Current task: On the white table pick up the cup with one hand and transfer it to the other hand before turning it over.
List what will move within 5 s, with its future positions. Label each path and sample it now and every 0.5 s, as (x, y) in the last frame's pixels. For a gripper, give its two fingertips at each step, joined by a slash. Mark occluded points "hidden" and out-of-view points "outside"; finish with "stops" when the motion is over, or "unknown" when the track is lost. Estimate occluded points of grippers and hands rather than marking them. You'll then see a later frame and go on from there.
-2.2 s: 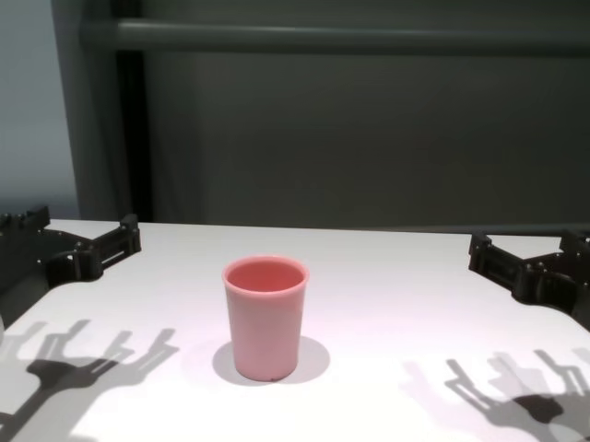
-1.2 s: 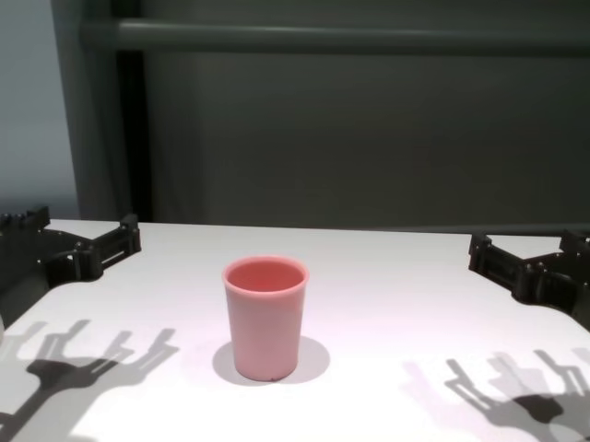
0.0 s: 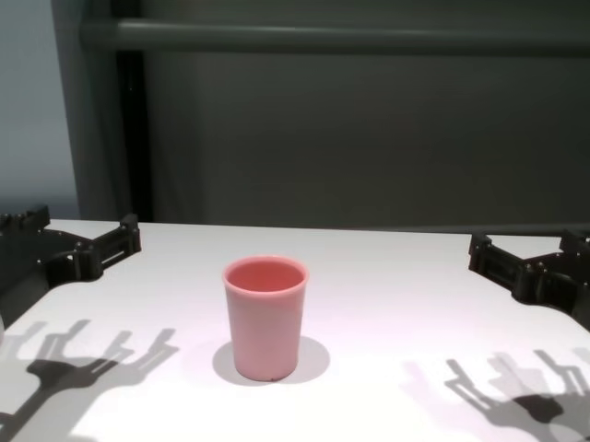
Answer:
robot's left gripper: (49, 214)/(130, 222) (49, 214)/(130, 222) (49, 214)/(130, 222) (49, 214)/(130, 222) (54, 208)/(134, 222) (64, 194)/(140, 224) (81, 171)/(149, 218) (113, 155)/(168, 218) (154, 159)/(191, 236) (185, 181)/(202, 268) (208, 202)/(206, 295)

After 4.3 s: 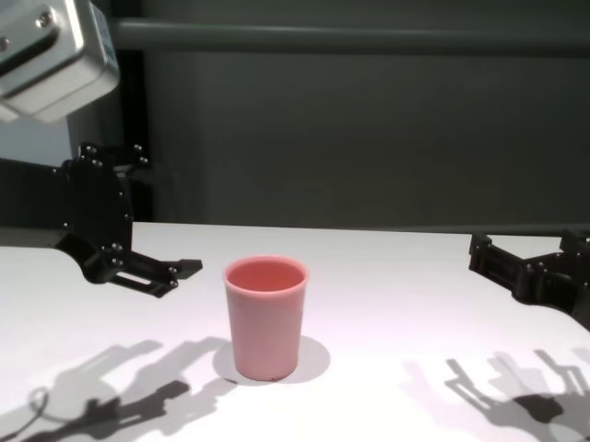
pink cup: (265, 318) (265, 318) (265, 318) (265, 318) (265, 318) (265, 318) (265, 318) (265, 318) (265, 318) (268, 311) (273, 294)
robot's left gripper: (173, 172)/(199, 256) (200, 193)/(206, 284) (218, 216)/(204, 308) (240, 235)/(211, 325) (272, 248)/(232, 334) (281, 256)/(235, 337) (274, 266)/(226, 344) (275, 283)/(227, 358) (274, 302)/(234, 364) (268, 318)/(244, 354) (266, 318)/(257, 331)

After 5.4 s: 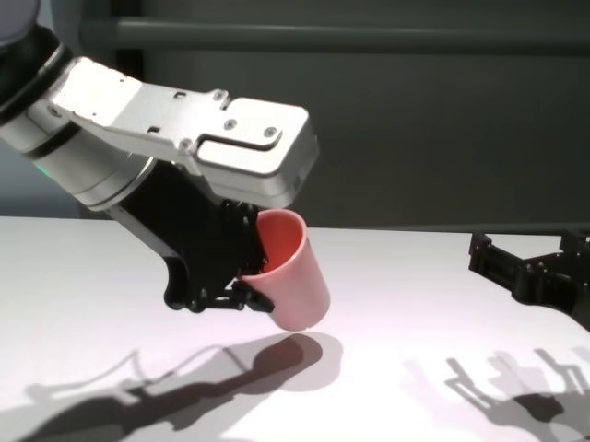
pink cup: (283, 270) (294, 194) (300, 138) (312, 102) (339, 74) (375, 56) (394, 43) (409, 42) (424, 49) (433, 52) (432, 49)
robot's left gripper: (278, 290)/(275, 296) (301, 219)/(300, 225) (311, 154)/(312, 159) (322, 111)/(325, 114) (355, 83)/(358, 85) (390, 62)/(393, 64) (409, 44)/(413, 46) (428, 38)/(432, 39) (446, 49)/(450, 50) stops

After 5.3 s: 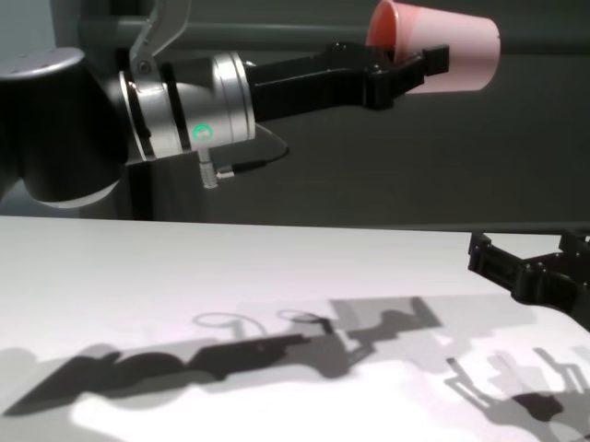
robot's right gripper: (480, 233)/(566, 230) (492, 215)/(578, 212) (524, 151)/outside (574, 80)/outside outside outside outside/(565, 105) (574, 16)/(531, 100) (535, 15)/(496, 96) (516, 7)/(477, 88) (508, 5)/(469, 87)

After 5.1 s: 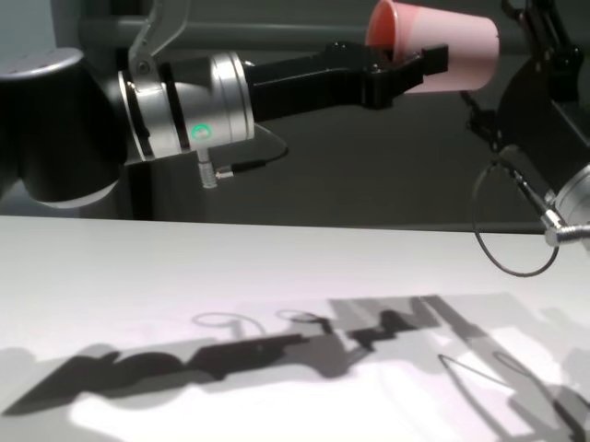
robot's right gripper: (507, 6)/(468, 88) (493, 11)/(456, 92) (487, 8)/(450, 90) (486, 6)/(449, 88) (483, 6)/(446, 88) (480, 6)/(444, 89) (479, 8)/(444, 87) (476, 14)/(447, 80) stops

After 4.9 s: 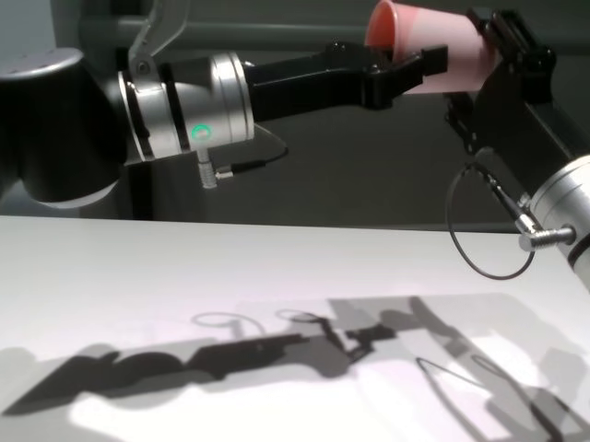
robot's left gripper: (447, 51)/(451, 52) (447, 49)/(458, 53) (443, 45)/(471, 56) (435, 46)/(478, 64) (419, 53)/(464, 74) (379, 65)/(425, 86) (310, 77)/(361, 94) (230, 83)/(290, 93) (180, 103)/(246, 108) (128, 114)/(201, 116) (89, 142)/(168, 140)

